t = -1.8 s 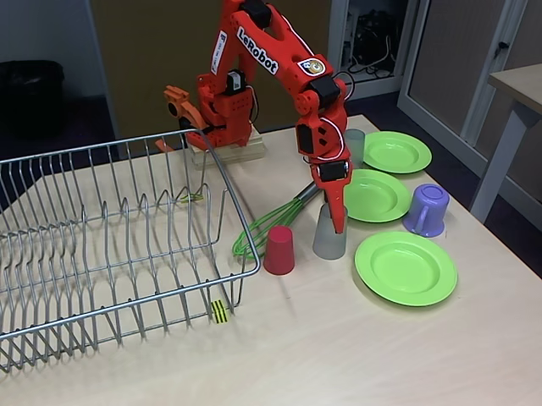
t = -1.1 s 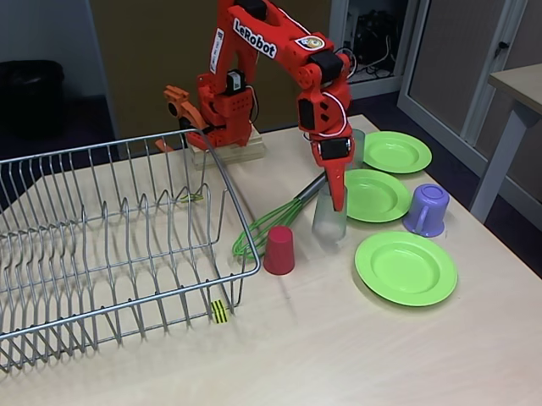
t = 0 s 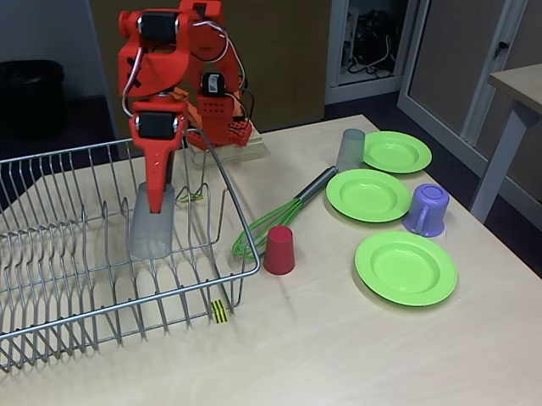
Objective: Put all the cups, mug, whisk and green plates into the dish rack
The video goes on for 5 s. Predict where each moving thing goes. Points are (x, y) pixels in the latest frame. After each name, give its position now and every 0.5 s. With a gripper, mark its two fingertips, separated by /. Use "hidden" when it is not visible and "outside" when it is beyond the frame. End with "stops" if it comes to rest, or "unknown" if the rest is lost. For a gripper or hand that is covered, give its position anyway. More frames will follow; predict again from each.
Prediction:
translucent grey cup: (152, 222) (110, 249) (67, 277) (55, 292) (59, 298) stops
gripper: (162, 206)/(158, 214) (76, 261)/(66, 270) (66, 275)/(56, 284) (64, 273)/(45, 291) (64, 272)/(43, 292) (72, 255)/(53, 273) (197, 198)/(199, 213) (286, 190)/(296, 214) (286, 220)/(292, 249) (275, 238)/(276, 266) (276, 236)/(277, 268)

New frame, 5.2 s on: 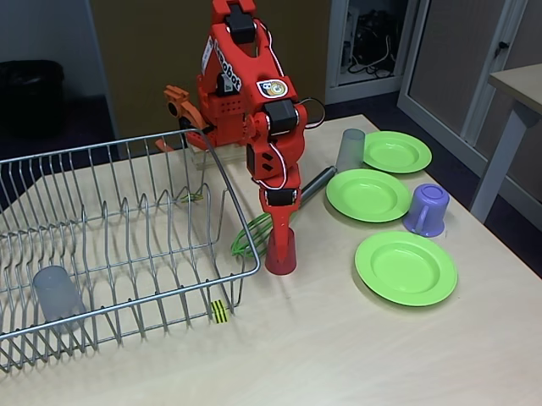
red cup: (281, 251) (282, 250) (280, 250) (281, 250) (282, 250) (282, 250) (281, 251) (287, 246) (306, 229) (247, 204) (146, 253)
gripper: (279, 234)/(282, 265) (289, 234)/(291, 257) (287, 239)/(290, 258) (287, 239)/(290, 268) (286, 235)/(288, 264) (290, 226)/(293, 257) (285, 230)/(288, 258) (280, 239)/(281, 253) (306, 227)/(310, 237) (257, 192)/(262, 197) (131, 240)/(128, 251)

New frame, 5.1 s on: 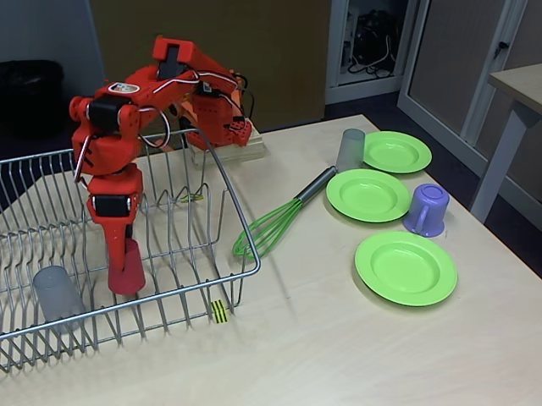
red cup: (126, 267) (113, 280) (107, 285) (103, 288) stops
gripper: (125, 253)/(121, 264) (111, 267)/(108, 279) (104, 268)/(94, 291) (104, 262)/(92, 289) (162, 218)/(158, 244) (294, 185)/(311, 214) (360, 178)/(401, 195) (389, 175)/(439, 185) (403, 186)/(451, 199) (405, 196)/(449, 211) (410, 198)/(434, 206)

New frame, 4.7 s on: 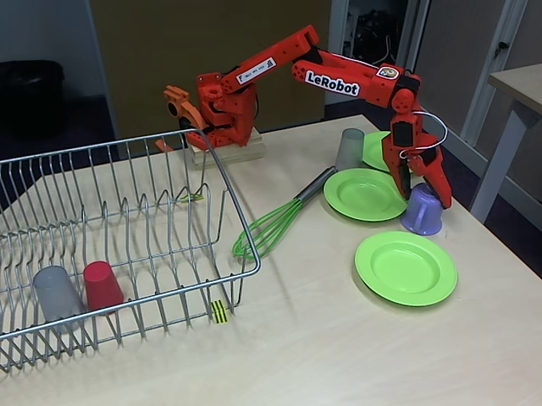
purple mug: (423, 209) (420, 198) (399, 186) (304, 174) (199, 205) (163, 255) (157, 273) (155, 280) stops
gripper: (409, 200)/(441, 211) (411, 192)/(435, 200) (400, 176)/(428, 181) (307, 161)/(333, 166) (191, 186)/(204, 197) (157, 245)/(163, 266) (151, 257)/(156, 279) (150, 254)/(158, 291) (152, 235)/(161, 275) (209, 181)/(223, 207) (299, 143)/(308, 166)

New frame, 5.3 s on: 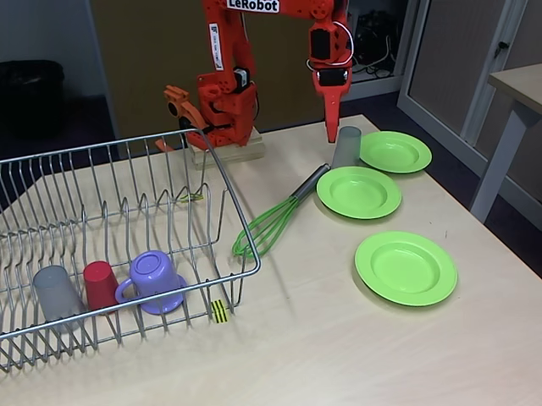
translucent grey cup: (346, 150) (346, 150) (346, 150) (347, 150) (344, 140) (325, 132) (282, 152) (221, 185) (203, 232) (205, 263) (207, 279)
gripper: (337, 124)/(335, 145) (360, 109)/(354, 130) (357, 125)/(350, 148) (356, 132)/(351, 149) (352, 135)/(350, 144) (338, 107)/(339, 116) (287, 133)/(293, 141) (216, 162)/(223, 169) (206, 217)/(212, 230) (204, 250)/(210, 264) (207, 255)/(217, 280)

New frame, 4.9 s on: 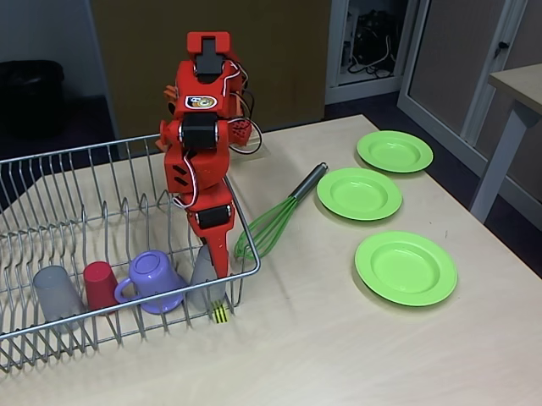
green whisk with metal handle: (279, 213) (279, 213) (279, 213) (279, 213) (279, 213) (279, 213) (279, 213) (279, 213) (278, 210) (295, 187) (335, 173)
gripper: (208, 256)/(218, 279) (207, 252)/(221, 283) (207, 219)/(223, 249) (242, 173)/(258, 187) (285, 164)/(294, 167) (302, 165)/(318, 171) (298, 179)/(314, 186) (289, 191)/(303, 199) (295, 198)/(298, 200) (308, 173)/(312, 174) (347, 153)/(352, 152)

